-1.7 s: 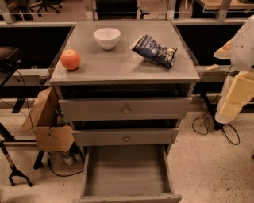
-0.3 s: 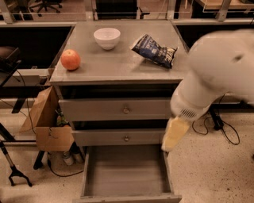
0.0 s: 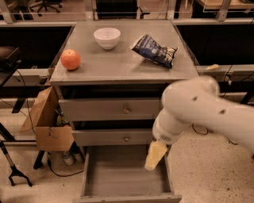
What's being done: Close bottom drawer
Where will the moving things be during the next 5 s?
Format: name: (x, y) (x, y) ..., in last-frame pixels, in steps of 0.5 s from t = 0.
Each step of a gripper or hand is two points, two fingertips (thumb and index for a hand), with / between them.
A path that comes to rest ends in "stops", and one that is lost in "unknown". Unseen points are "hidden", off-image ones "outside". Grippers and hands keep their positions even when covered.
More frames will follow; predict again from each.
robot gripper: (148, 169)/(154, 140) (138, 178)/(146, 150) (135, 181)/(143, 153) (139, 191)/(147, 165) (142, 199)/(149, 179) (145, 201)/(150, 193) (149, 201)/(154, 201) (146, 201)/(151, 201) (144, 201)/(149, 201) stops

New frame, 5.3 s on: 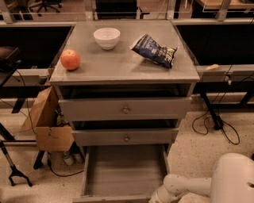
robot gripper: (144, 201)/(149, 201) (144, 201)/(150, 201) (144, 201)/(150, 201) (143, 201)/(148, 201) (141, 201)/(146, 201) (141, 201)/(146, 201) (143, 201)/(148, 201) (143, 201)/(148, 201) (141, 201)/(146, 201) (139, 201)/(143, 201) (139, 201)/(142, 201)
human hand: outside outside outside outside (0, 144)/(17, 143) (0, 138)/(21, 136) (0, 132)/(19, 130) (0, 135)/(14, 136) (0, 146)/(4, 148) outside outside

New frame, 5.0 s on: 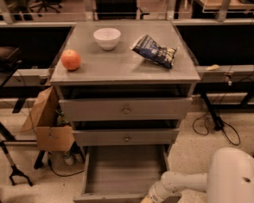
robot gripper: (139, 201)/(142, 201) (139, 201)/(142, 201) (142, 201)/(144, 201) (149, 193)/(149, 190) (157, 171)/(156, 168) (156, 167)/(155, 165) (153, 174)/(152, 172) (145, 185)/(146, 177) (139, 193)/(146, 172) (136, 200)/(146, 169) (137, 201)/(146, 172)

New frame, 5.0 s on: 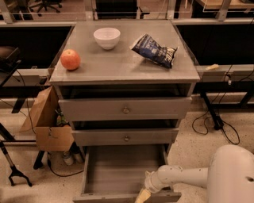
robot gripper: (137, 201)/(146, 172) (137, 201)/(144, 174) (137, 200)/(141, 179) (137, 200)/(138, 183) (136, 200)/(137, 186) (136, 200)/(137, 187) (136, 200)/(138, 188) (136, 201)/(143, 176) (137, 201)/(144, 172) (140, 201)/(147, 171) (143, 201)/(149, 170)

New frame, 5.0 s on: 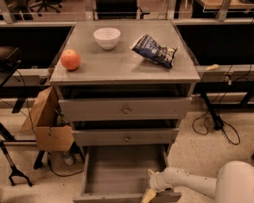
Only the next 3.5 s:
robot gripper: (143, 201)/(149, 170) (144, 201)/(147, 175) (144, 201)/(145, 181) (144, 201)/(145, 185) (144, 201)/(145, 187) (144, 201)/(145, 187) (145, 201)/(148, 179) (145, 201)/(150, 172)

